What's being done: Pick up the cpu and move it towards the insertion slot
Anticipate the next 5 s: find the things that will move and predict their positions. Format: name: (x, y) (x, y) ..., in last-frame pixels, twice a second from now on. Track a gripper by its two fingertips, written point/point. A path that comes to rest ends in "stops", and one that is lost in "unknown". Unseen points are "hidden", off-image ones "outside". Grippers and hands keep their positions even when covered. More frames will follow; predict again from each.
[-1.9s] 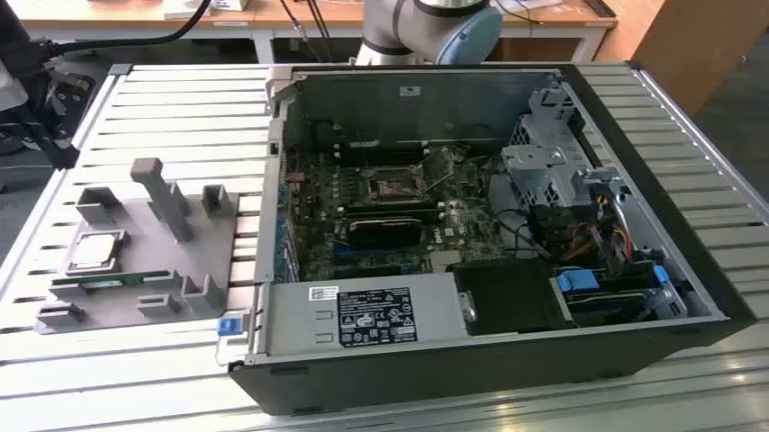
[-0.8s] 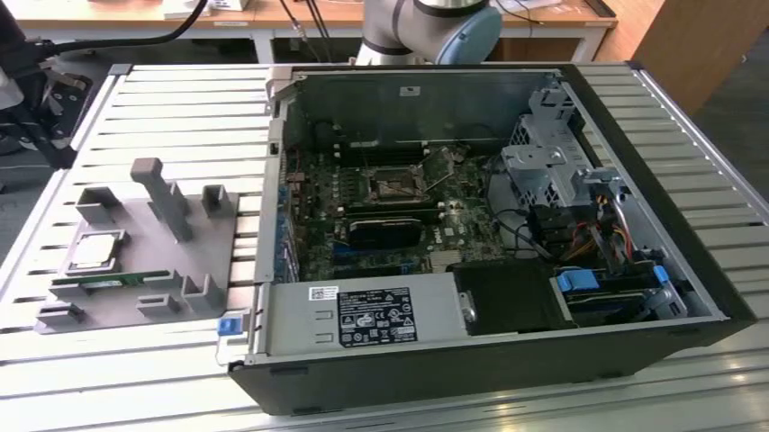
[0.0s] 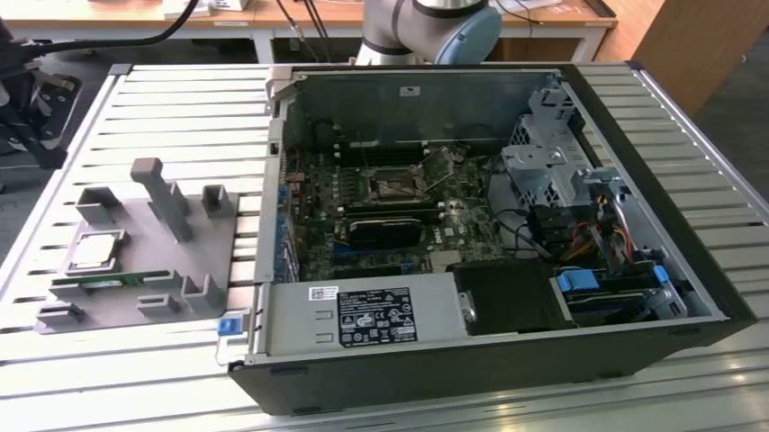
black robot gripper: (0, 170)/(56, 167) (0, 171)/(52, 168) (0, 172)/(48, 169) (0, 175)/(45, 171) (0, 178)/(42, 173) (0, 181)/(39, 176) (0, 183)/(37, 179) (0, 186)/(37, 181) (0, 188)/(40, 183) (0, 189)/(46, 184) (0, 190)/(51, 185)

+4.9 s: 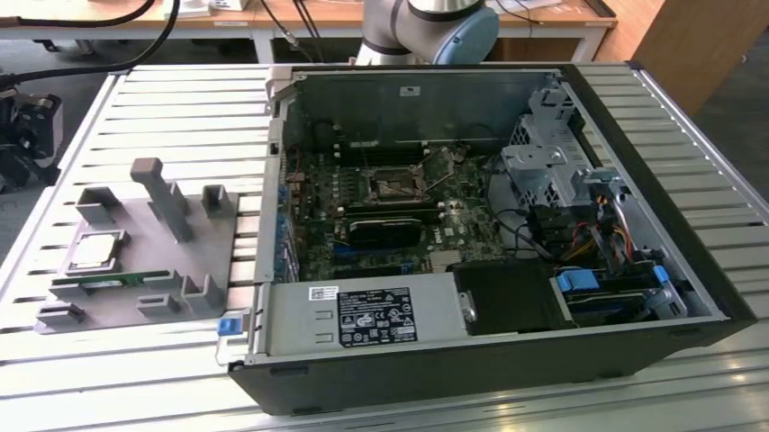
black robot gripper: (0, 190)/(50, 185) (0, 190)/(55, 186) (0, 192)/(57, 187) (0, 193)/(58, 188) (0, 195)/(60, 191) (0, 198)/(61, 193) (0, 201)/(69, 196) (5, 204)/(78, 198) (13, 207)/(87, 201) (17, 210)/(90, 205) (20, 214)/(92, 208)

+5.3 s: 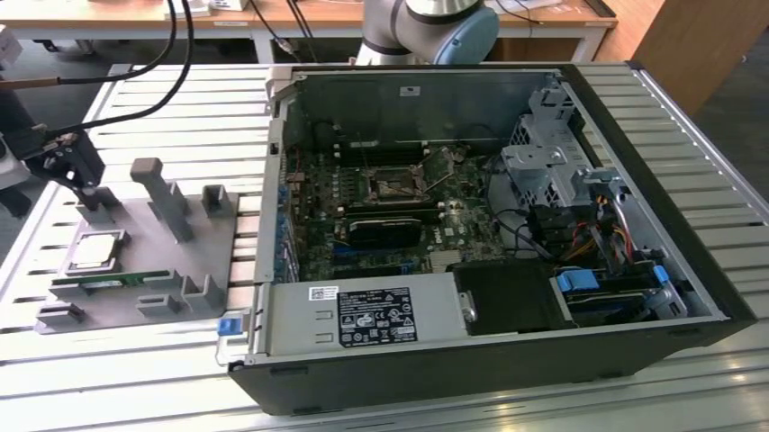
black robot gripper: (22, 216)/(94, 210) (24, 219)/(95, 213) (26, 221)/(98, 215) (30, 225)/(101, 219) (34, 230)/(104, 224) (38, 233)/(106, 227) (43, 237)/(109, 231) (46, 241)/(111, 235) (50, 245)/(115, 238) (53, 248)/(117, 241) (56, 251)/(119, 244)

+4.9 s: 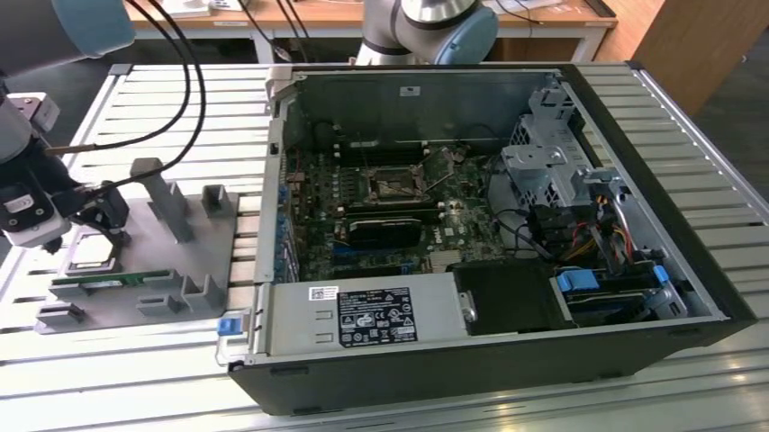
black robot gripper: (55, 251)/(119, 244) (58, 252)/(119, 245) (60, 254)/(120, 247) (63, 255)/(120, 248) (65, 257)/(120, 250) stops

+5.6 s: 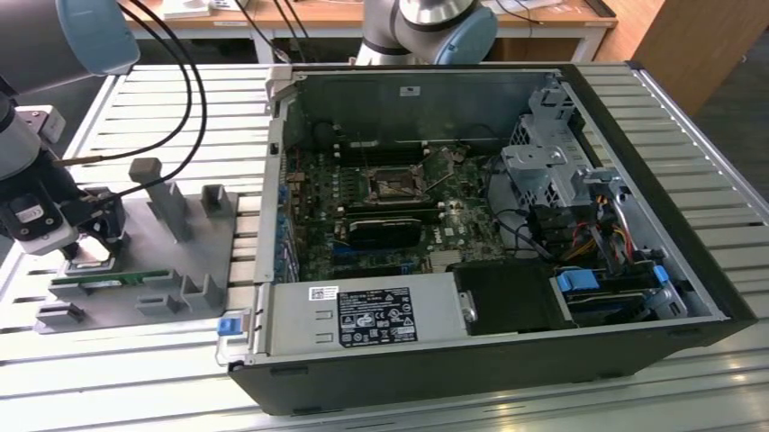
silver square CPU: (94, 250) (92, 248) (90, 245) (88, 243) (87, 241) (86, 240) (85, 239) (83, 238) (80, 235) stops
black robot gripper: (71, 258)/(115, 252) (69, 256)/(114, 250) (67, 254)/(112, 248) (65, 252)/(110, 247) (64, 250)/(108, 245) (63, 249)/(107, 244) (62, 248)/(106, 243) (60, 246)/(104, 241) (57, 244)/(102, 239) stops

